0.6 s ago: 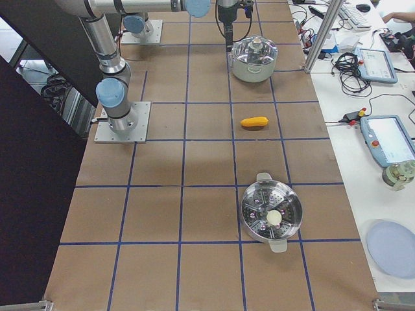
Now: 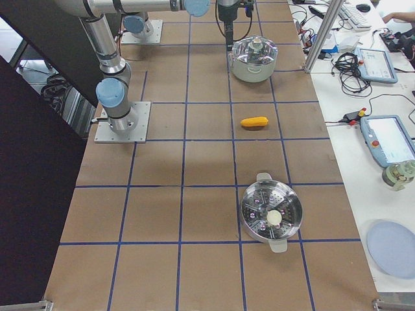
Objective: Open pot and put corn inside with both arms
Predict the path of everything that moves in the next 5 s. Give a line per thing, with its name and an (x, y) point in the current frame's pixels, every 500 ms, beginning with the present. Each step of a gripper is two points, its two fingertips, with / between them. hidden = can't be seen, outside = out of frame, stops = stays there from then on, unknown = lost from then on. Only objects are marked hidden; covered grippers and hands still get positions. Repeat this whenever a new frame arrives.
yellow corn cob: (254, 122) (254, 122) (254, 122) (254, 121) (254, 120) (253, 107) (251, 88) (249, 78) (252, 61) (254, 51) (254, 57)
glass pot lid with knob: (255, 49) (255, 49) (255, 49) (255, 49) (255, 49) (255, 49) (255, 45) (257, 33) (250, 29) (245, 28) (244, 30)
left gripper: (230, 47)/(230, 43) (242, 78)/(241, 72) (254, 108)/(253, 102) (259, 124)/(259, 117) (258, 123)/(257, 118) (256, 111)/(255, 106) (253, 92)/(253, 87) (252, 82)/(252, 77) (254, 65)/(254, 61) (256, 56)/(255, 51) (256, 60)/(255, 55)
right gripper: outside outside outside (258, 35)/(258, 30) (259, 42)/(258, 37) (258, 44)/(257, 40) (258, 39)/(257, 36) (259, 27)/(258, 24) (251, 24)/(251, 20) (246, 23)/(245, 19) (245, 26)/(244, 22)

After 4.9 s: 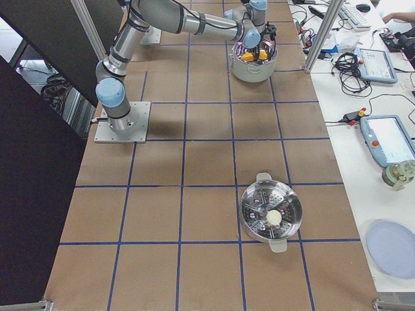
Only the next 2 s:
left gripper: (256, 61)/(255, 56) (254, 56)/(254, 51) (253, 51)/(253, 46) (251, 46)/(251, 41) (232, 45)/(232, 40)

